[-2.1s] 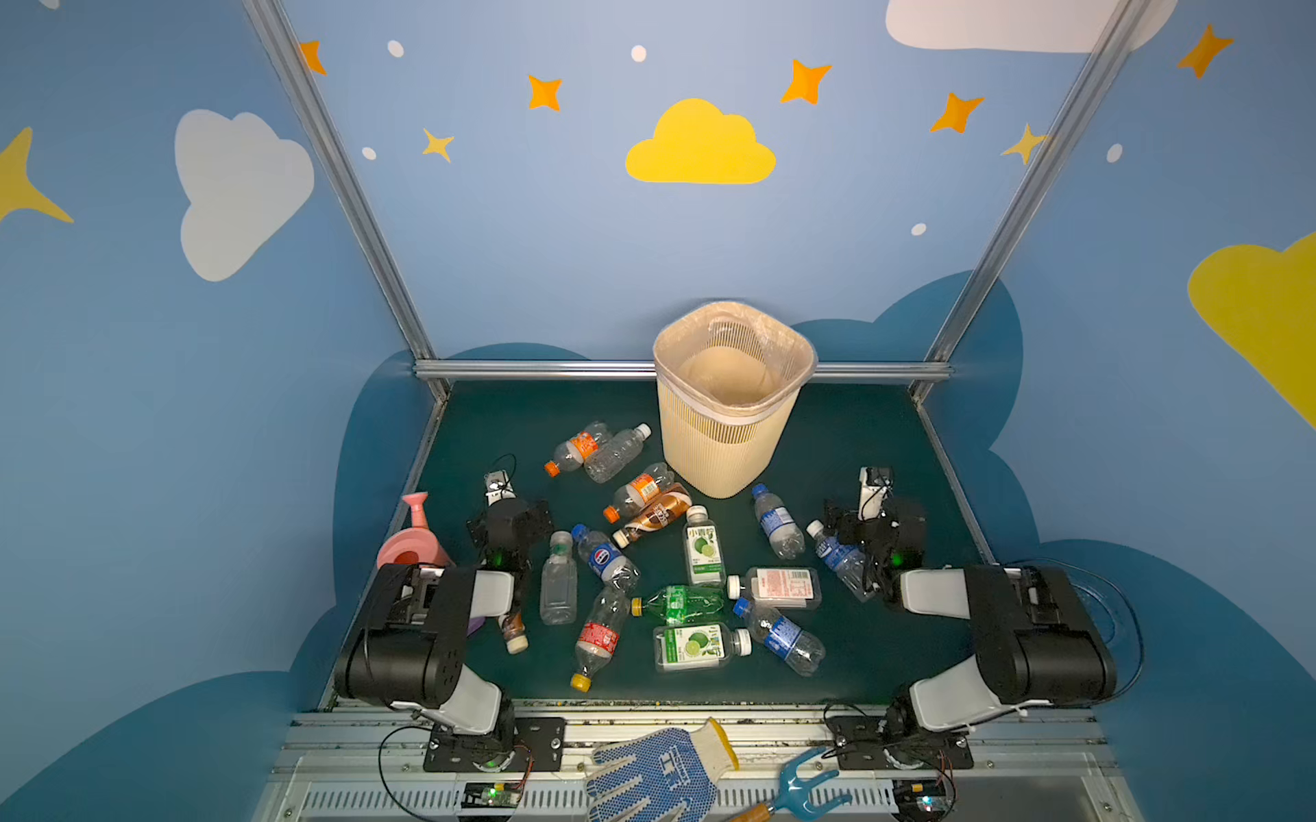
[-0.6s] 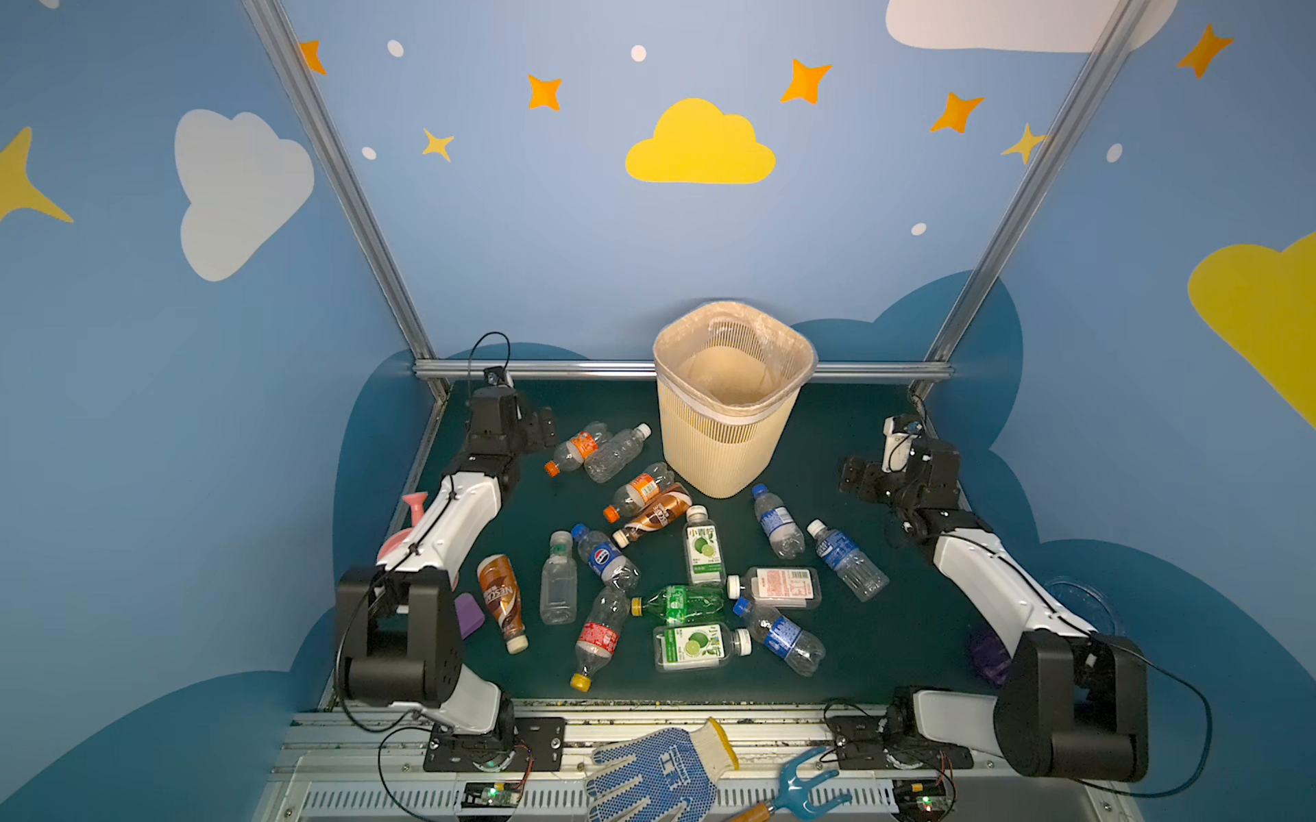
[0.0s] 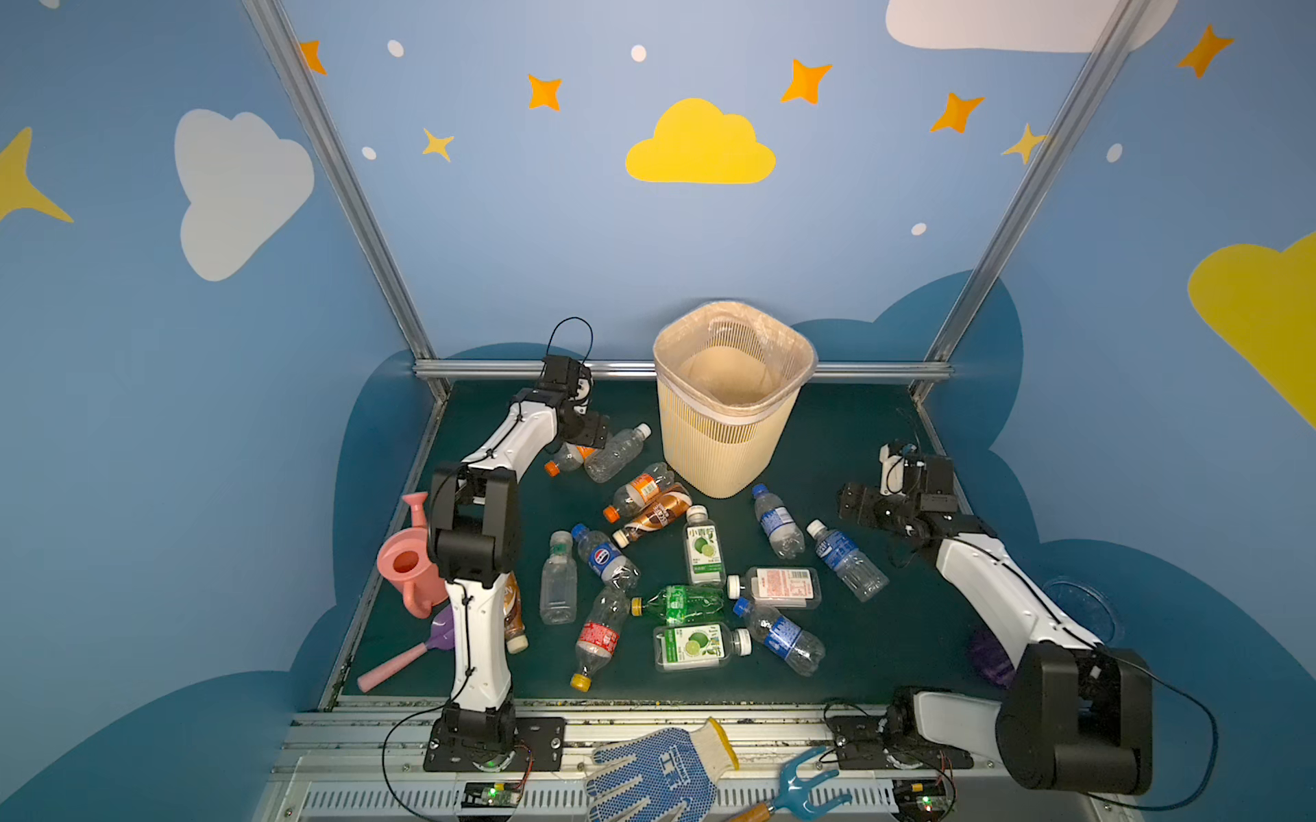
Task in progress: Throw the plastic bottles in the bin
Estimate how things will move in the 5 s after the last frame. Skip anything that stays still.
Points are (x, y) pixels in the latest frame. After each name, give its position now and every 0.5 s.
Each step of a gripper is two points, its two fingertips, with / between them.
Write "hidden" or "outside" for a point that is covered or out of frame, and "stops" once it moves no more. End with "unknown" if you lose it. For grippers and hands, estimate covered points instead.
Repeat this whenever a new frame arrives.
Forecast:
orange-capped clear bottle: (580, 448) (579, 448) (577, 450) (564, 419) (596, 301) (685, 253) hidden hidden hidden hidden hidden
blue-label bottle with white cap: (849, 561) (849, 561) (849, 561) (849, 561) (849, 561) (849, 561) (849, 561) (850, 561) (853, 560) (853, 556) (871, 508)
left gripper: (598, 415)/(600, 444) (590, 425)/(597, 449) (578, 431)/(597, 444) (554, 407)/(580, 409) (584, 293)/(614, 294) (635, 251)/(681, 249) (552, 280)/(620, 279) (567, 436)/(584, 467) (551, 450)/(567, 485) (546, 452)/(563, 488) (539, 465)/(555, 499)
right gripper: (845, 483)/(839, 514) (854, 489)/(848, 520) (858, 489)/(849, 520) (859, 489)/(850, 520) (862, 490)/(854, 521) (866, 494)/(857, 526) (869, 505)/(859, 537) (854, 527)/(838, 555) (856, 537)/(829, 558) (864, 538)/(832, 552) (885, 502)/(852, 507)

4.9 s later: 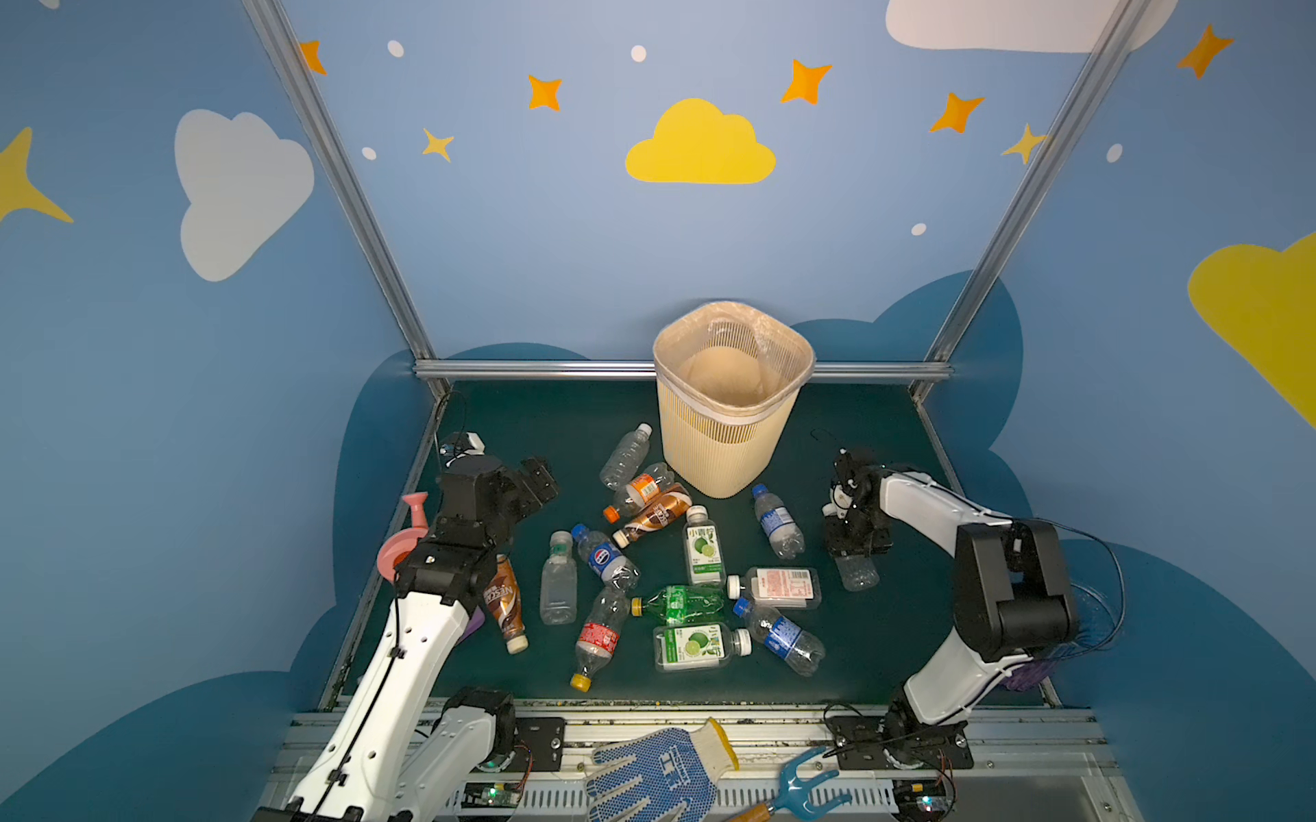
blue-label bottle with white cap: (849, 549) (960, 348) hidden hidden hidden hidden hidden hidden hidden hidden hidden
clear square bottle with green neck band: (559, 580) (559, 580) (559, 580) (559, 580) (559, 580) (560, 580) (556, 560) (521, 464) (602, 313) hidden hidden
left gripper: (541, 460)/(557, 495) (530, 484)/(548, 513) (529, 495)/(548, 524) (539, 506)/(557, 534) (559, 543)/(590, 563) (549, 580)/(587, 581) (543, 564)/(576, 559) (512, 477)/(545, 468) (593, 334)/(627, 327) (693, 296)/(726, 296) (586, 380)/(615, 376)
right gripper: (864, 538)/(833, 547) (969, 357)/(931, 351) (911, 305)/(871, 301) (894, 277)/(841, 271) (862, 408)/(842, 427) (875, 454)/(857, 479) (881, 461)/(862, 487) (883, 462)/(865, 489) (893, 467)/(876, 494) (897, 471)/(878, 495) (888, 477)/(872, 503)

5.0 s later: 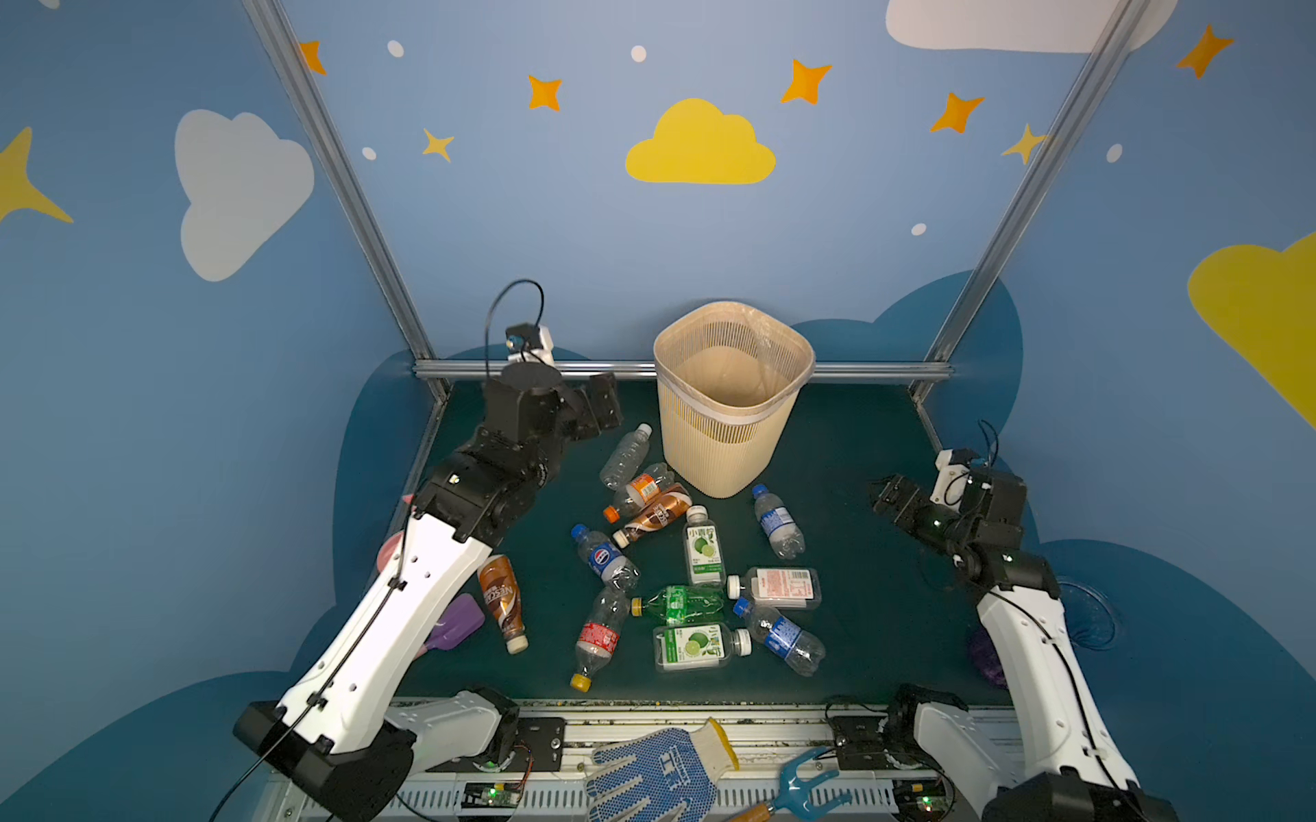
brown coffee bottle: (502, 600) (502, 600) (502, 600) (518, 597) (529, 580) (548, 482) (582, 268) (701, 375) (706, 390) stops
left gripper: (586, 380)/(615, 376) (520, 526)/(547, 553) (512, 562)/(544, 563) (505, 579)/(545, 570) (512, 571)/(547, 561) (531, 478)/(563, 465) (563, 266)/(598, 243) (639, 261)/(677, 252) (613, 374)/(642, 372) (590, 544)/(621, 548) (598, 614)/(639, 612)

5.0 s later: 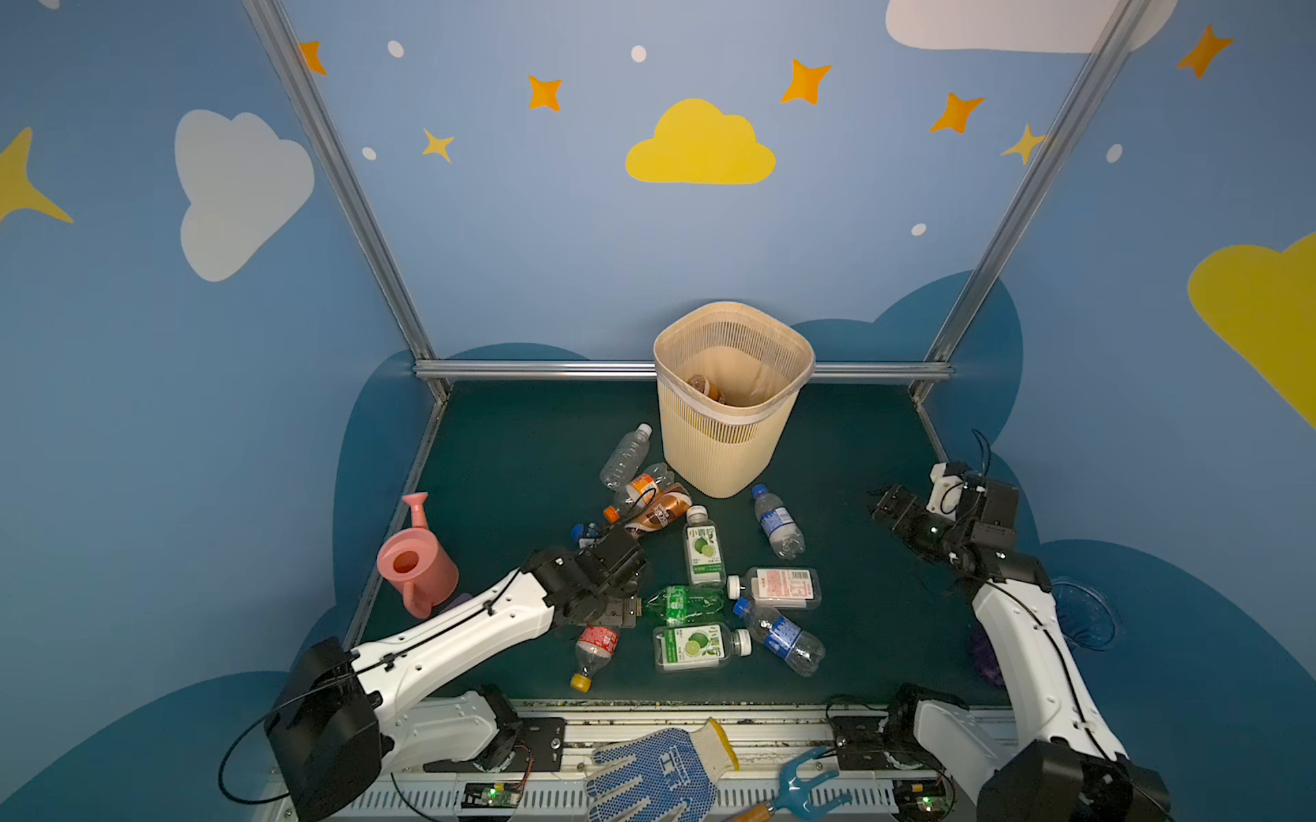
red-label bottle with yellow cap: (600, 631) (600, 631) (608, 625) (601, 538) (577, 335) (730, 384) (733, 390) stops
water bottle with blue cap: (777, 522) (777, 522) (777, 522) (777, 522) (777, 522) (777, 522) (777, 522) (777, 522) (777, 522) (777, 522) (815, 487)
left gripper: (598, 614)/(639, 612) (588, 623)/(633, 627) (593, 617)/(628, 621) (584, 536)/(621, 535) (557, 327)/(598, 308) (711, 319)/(742, 319) (682, 379)/(713, 376) (646, 437)/(675, 436) (586, 483)/(606, 512) (559, 507)/(573, 541) (553, 512)/(564, 547)
right gripper: (884, 485)/(868, 512) (884, 487)/(868, 512) (884, 489)/(866, 514) (885, 489)/(867, 514) (889, 489)/(873, 514) (892, 489)/(876, 516) (868, 508)/(853, 534) (842, 520)/(828, 545) (807, 497)/(791, 527) (793, 497)/(765, 516) (828, 476)/(798, 485)

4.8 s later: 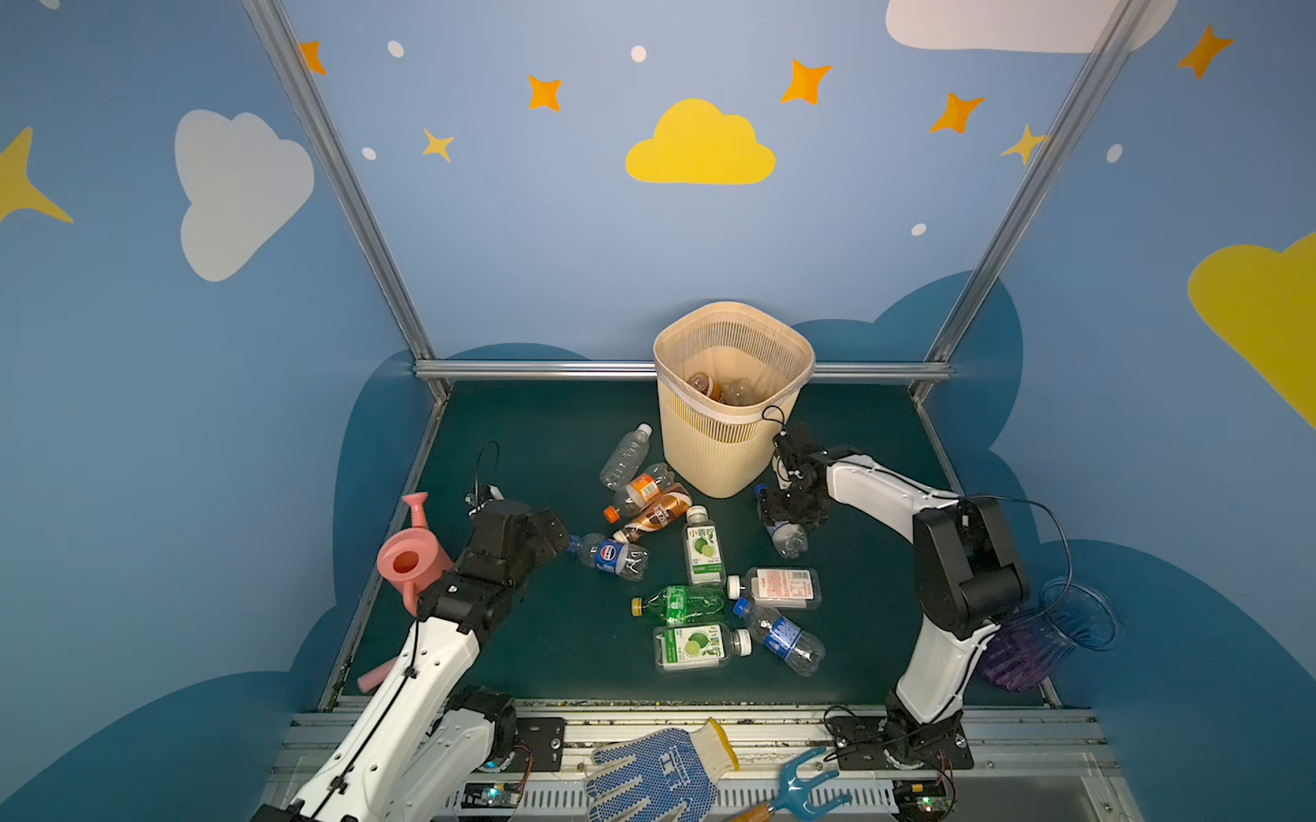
water bottle with blue cap: (781, 522) (865, 435) (948, 348) (754, 379) (701, 392) stops
Pepsi bottle with blue cap: (609, 555) (609, 555) (609, 555) (609, 555) (609, 555) (609, 555) (609, 555) (607, 557) (586, 516) (599, 346) (690, 337)
left gripper: (551, 512)/(563, 547) (557, 513)/(566, 547) (562, 514)/(569, 547) (570, 515)/(573, 548) (586, 519)/(585, 555) (601, 528)/(590, 569) (609, 537)/(591, 579) (609, 543)/(590, 579) (591, 503)/(574, 534) (610, 332)/(594, 367) (663, 249)/(682, 263)
right gripper: (794, 508)/(765, 520) (880, 429)/(846, 432) (966, 351)/(928, 344) (823, 330)/(789, 342) (885, 340)/(843, 335) (902, 410)/(870, 420) (895, 471)/(875, 497) (900, 490)/(882, 517) (907, 490)/(888, 516) stops

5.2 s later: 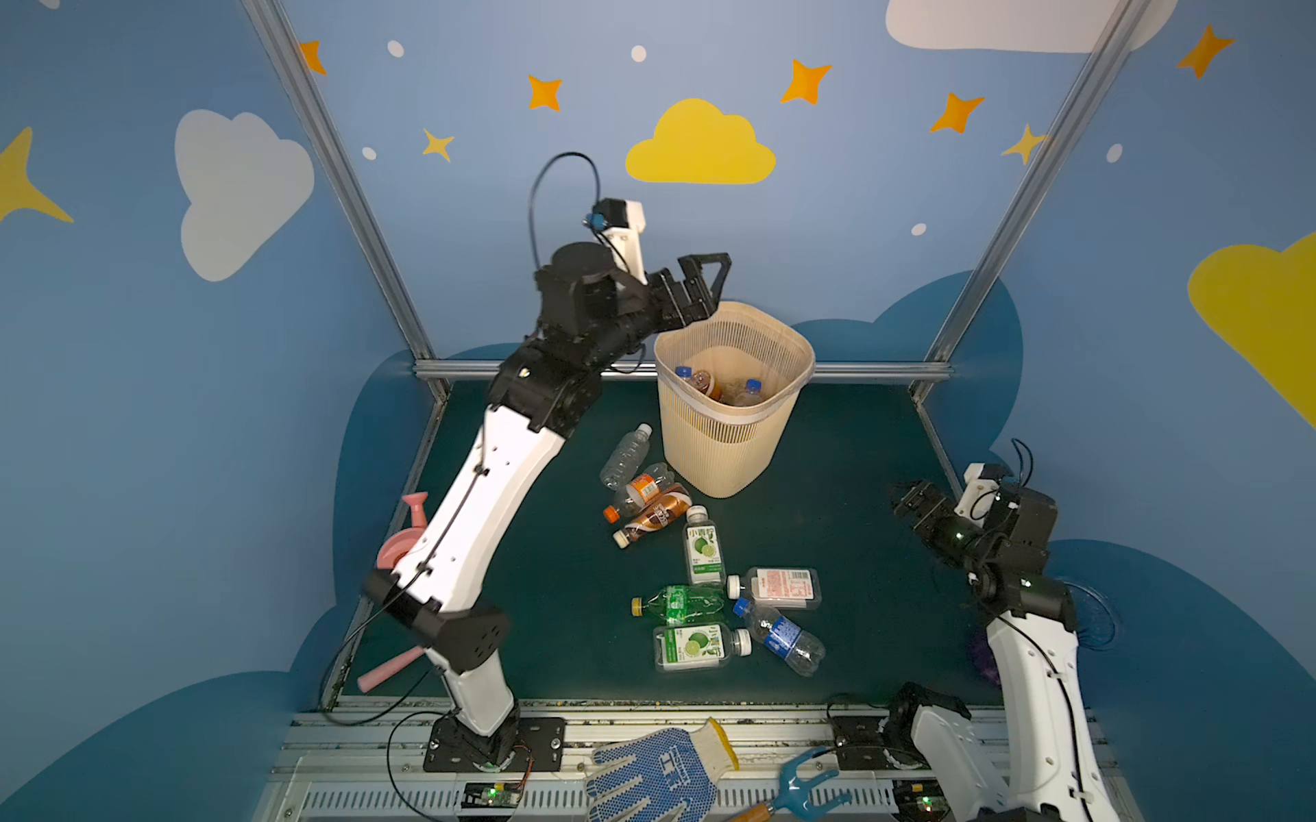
square bottle with lime label: (699, 647) (699, 647) (699, 647) (699, 647) (699, 647) (699, 647) (699, 651) (699, 647) (707, 587) (664, 325) (759, 306)
left gripper: (685, 261)/(728, 257) (658, 380)/(689, 378) (669, 501)/(690, 511) (712, 604)/(698, 646) (713, 623)/(704, 669) (709, 629)/(703, 678) (701, 635)/(703, 680) (695, 631)/(705, 670) (697, 577)/(715, 610) (635, 345)/(701, 331) (740, 300)/(779, 294)
right gripper: (911, 483)/(890, 510) (897, 501)/(878, 526) (878, 518)/(861, 543) (878, 518)/(859, 543) (878, 520)/(859, 543) (878, 520)/(859, 543) (878, 520)/(859, 545) (878, 522)/(859, 545) (878, 520)/(860, 544) stops

